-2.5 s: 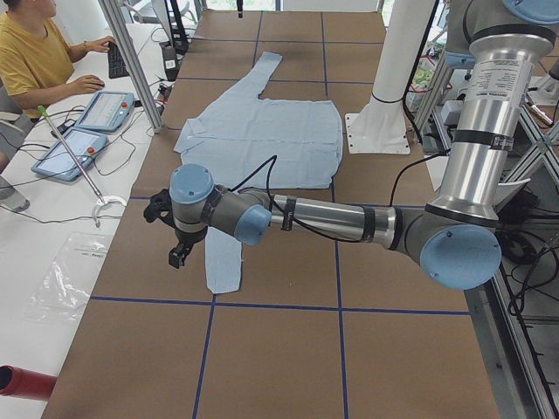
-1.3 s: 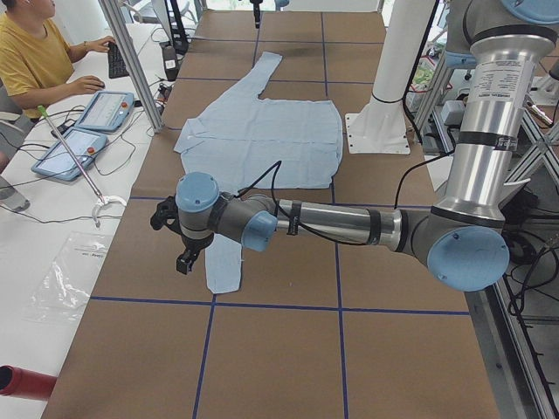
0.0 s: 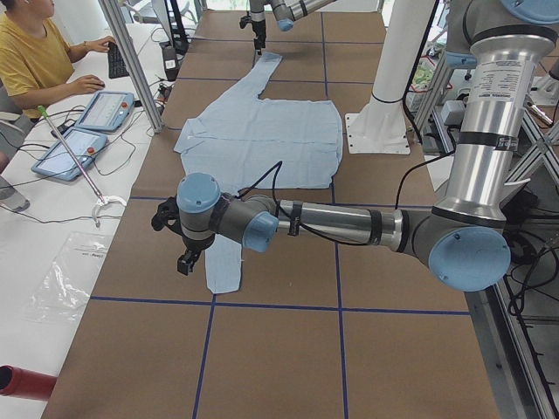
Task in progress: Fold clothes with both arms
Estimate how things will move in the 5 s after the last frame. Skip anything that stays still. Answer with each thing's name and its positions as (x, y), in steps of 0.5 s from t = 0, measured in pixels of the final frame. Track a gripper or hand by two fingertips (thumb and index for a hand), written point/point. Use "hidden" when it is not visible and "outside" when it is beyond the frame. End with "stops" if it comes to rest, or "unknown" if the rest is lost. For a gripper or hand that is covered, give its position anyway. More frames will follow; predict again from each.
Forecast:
robot's left gripper: (190, 268)/(208, 242) (190, 268)/(207, 242) (190, 266)/(207, 241) (187, 260)/(205, 235) (182, 255)/(202, 230) (184, 257)/(203, 232) (187, 260)/(206, 235) (192, 265)/(210, 240) (195, 270)/(213, 244) (198, 271)/(216, 246) (207, 276)/(221, 251)
robot's right gripper: (261, 56)/(265, 49) (263, 55)/(265, 52) (264, 54)/(264, 54) (255, 53)/(255, 53) (243, 71)/(243, 71) (224, 90)/(224, 90) (216, 112)/(216, 112) (218, 127)/(218, 127) (222, 135)/(223, 135) (219, 143)/(229, 140) (215, 141)/(230, 138)

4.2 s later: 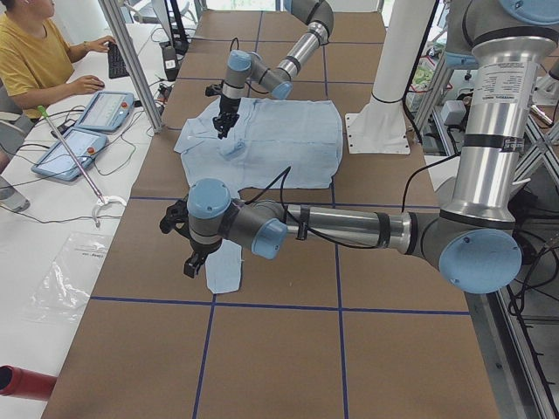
light blue long-sleeved shirt: (253, 158) (253, 158) (253, 158) (253, 158) (253, 158) (253, 158) (253, 158) (253, 158) (255, 153) (256, 149) (257, 146)
robot's left gripper: (196, 270)/(213, 245) (201, 271)/(218, 246) (212, 279)/(223, 254) (216, 287)/(225, 263) (214, 291)/(222, 270) (218, 290)/(225, 271) (221, 285)/(224, 276) (219, 273)/(220, 273) (211, 227)/(211, 227) (222, 158)/(222, 158) (236, 109)/(236, 108)
robot's right gripper: (222, 137)/(223, 137) (218, 144)/(232, 140) (211, 134)/(226, 132) (210, 122)/(225, 121) (213, 122)/(227, 120) (214, 122)/(229, 121) (218, 125)/(232, 123) (218, 124)/(232, 123) (220, 113)/(233, 112) (222, 87)/(232, 84) (226, 72)/(235, 69)

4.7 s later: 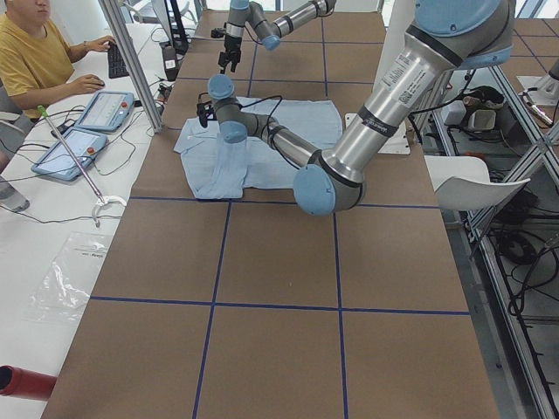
hand on the left: (94, 79)/(104, 83) (94, 79)/(104, 83) (94, 79)/(104, 83) (94, 79)/(104, 83) (94, 80)/(103, 84) (92, 79)/(101, 83) (84, 81)/(92, 86) (68, 91)/(75, 97) (53, 102)/(58, 108) (43, 108)/(47, 114) (42, 108)/(46, 114)
hand on the right: (108, 48)/(116, 42) (108, 48)/(116, 42) (108, 48)/(116, 42) (108, 48)/(116, 42) (108, 48)/(116, 42) (108, 48)/(116, 42) (105, 48)/(113, 42) (98, 47)/(105, 41) (91, 47)/(97, 41) (83, 51)/(89, 47) (75, 64)/(80, 63)
robot's left gripper: (231, 131)/(231, 131) (238, 99)/(238, 98) (247, 94)/(245, 88) (253, 99)/(249, 80) (247, 113)/(244, 94) (243, 116)/(241, 98) (243, 118)/(241, 99) (243, 119)/(241, 101) (243, 120)/(241, 102) (244, 122)/(242, 103) (264, 142)/(261, 124)
robot's right gripper: (223, 76)/(233, 73) (228, 71)/(236, 68) (231, 72)/(239, 68) (248, 86)/(256, 83) (286, 95)/(295, 89) (309, 105)/(317, 97) (317, 107)/(325, 99) (321, 106)/(328, 99) (325, 107)/(330, 100) (328, 105)/(329, 104) (330, 103)/(330, 103)

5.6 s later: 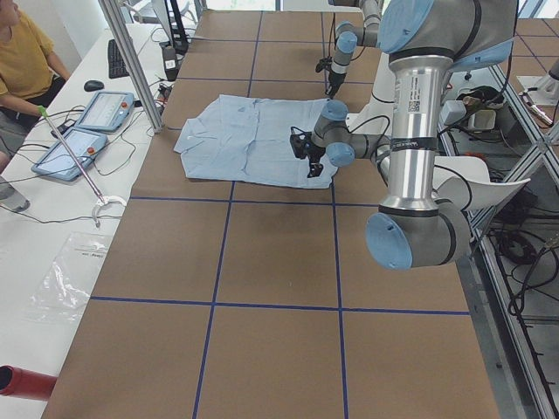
light blue long-sleeved shirt: (260, 142) (260, 142) (260, 142) (260, 142) (260, 140) (260, 137) (258, 135) (250, 135) (243, 134) (239, 135) (236, 135)
robot's left gripper: (310, 178)/(304, 161) (329, 190)/(322, 176) (329, 189)/(324, 179) (327, 181)/(327, 181) (332, 167)/(332, 167) (340, 150)/(340, 150) (316, 141)/(316, 141) (276, 143)/(276, 143) (250, 147)/(250, 147) (226, 154)/(226, 154) (214, 164)/(214, 164)
robot's right gripper: (330, 102)/(330, 102) (330, 102)/(330, 102) (330, 103)/(330, 102) (329, 102)/(329, 102) (334, 94)/(334, 94) (335, 87)/(335, 87) (312, 79)/(312, 79) (284, 77)/(284, 77) (257, 75)/(257, 75) (232, 79)/(233, 79) (225, 88)/(225, 88)

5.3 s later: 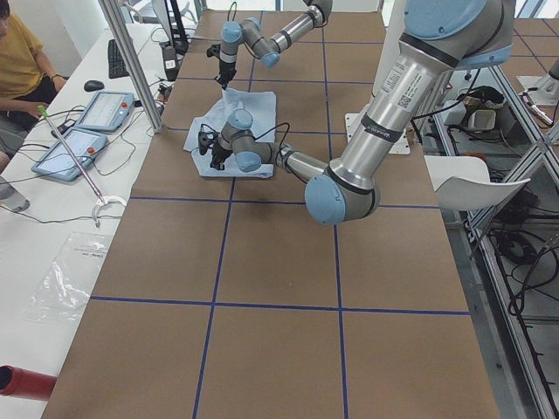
grabber stick with green handle: (78, 164) (78, 164) (78, 164) (78, 164) (78, 164) (78, 164) (78, 164) (78, 164) (78, 164) (75, 158) (42, 94)
hand on the left: (42, 105)/(47, 111) (39, 103)/(44, 109) (33, 102)/(39, 108) (23, 104)/(31, 110) (21, 107)/(30, 112) (21, 105)/(30, 111) (24, 89)/(31, 100) (23, 84)/(29, 96) (22, 100)/(25, 110) (49, 112)/(48, 126) (33, 71)/(35, 84)
hand on the right: (59, 90)/(67, 89) (50, 92)/(61, 91) (40, 94)/(54, 92) (31, 94)/(44, 93) (28, 91)/(39, 94) (25, 86)/(34, 92) (19, 74)/(27, 82) (19, 61)/(26, 69) (28, 51)/(33, 58) (22, 63)/(26, 69) (22, 60)/(26, 67)
robot's left gripper: (212, 166)/(212, 166) (210, 169)/(210, 169) (206, 169)/(206, 169) (205, 172)/(205, 166) stops
robot's right gripper: (225, 89)/(225, 89) (225, 89)/(225, 89) (224, 89)/(225, 89) (222, 90)/(225, 88) (225, 86)/(237, 81) (251, 90)/(263, 86) (268, 97)/(281, 93) (274, 99)/(282, 96) (277, 97)/(277, 97) (276, 94)/(276, 94) (270, 95)/(279, 92)

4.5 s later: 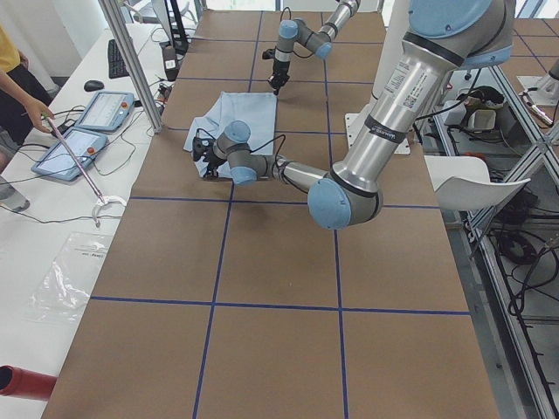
light blue long-sleeved shirt: (234, 136) (234, 136) (234, 136) (235, 135) (236, 134) (258, 125) (285, 116) (296, 112) stops
grabber stick with green handle: (78, 164) (45, 100) (14, 39) (33, 32) (53, 26) hidden hidden hidden hidden hidden hidden
hand on the left: (51, 115)/(49, 130) (35, 75)/(36, 88) (20, 36)/(24, 47) (30, 23)/(35, 32) (40, 9)/(45, 17) outside outside outside outside outside outside
hand on the right: (22, 63)/(26, 69) (22, 60)/(26, 67) (23, 57)/(26, 64) (37, 43)/(43, 49) (52, 29)/(59, 35) outside outside outside outside outside outside
robot's left gripper: (205, 176)/(205, 162) (206, 176)/(205, 162) (206, 176)/(206, 162) (206, 176)/(206, 162) (206, 176)/(206, 162) (208, 171)/(208, 157) (228, 160)/(226, 145) (259, 155)/(255, 139) (288, 154)/(281, 138) (299, 151)/(292, 136) (300, 155)/(293, 141)
robot's right gripper: (276, 95)/(276, 95) (270, 95)/(279, 92) (270, 96)/(279, 93) (273, 96)/(275, 96) (277, 92)/(277, 92) (313, 84)/(313, 84) (355, 90)/(355, 89) (355, 89)/(359, 84) (306, 81)/(317, 75) (280, 79)/(289, 73) (275, 82)/(283, 75)

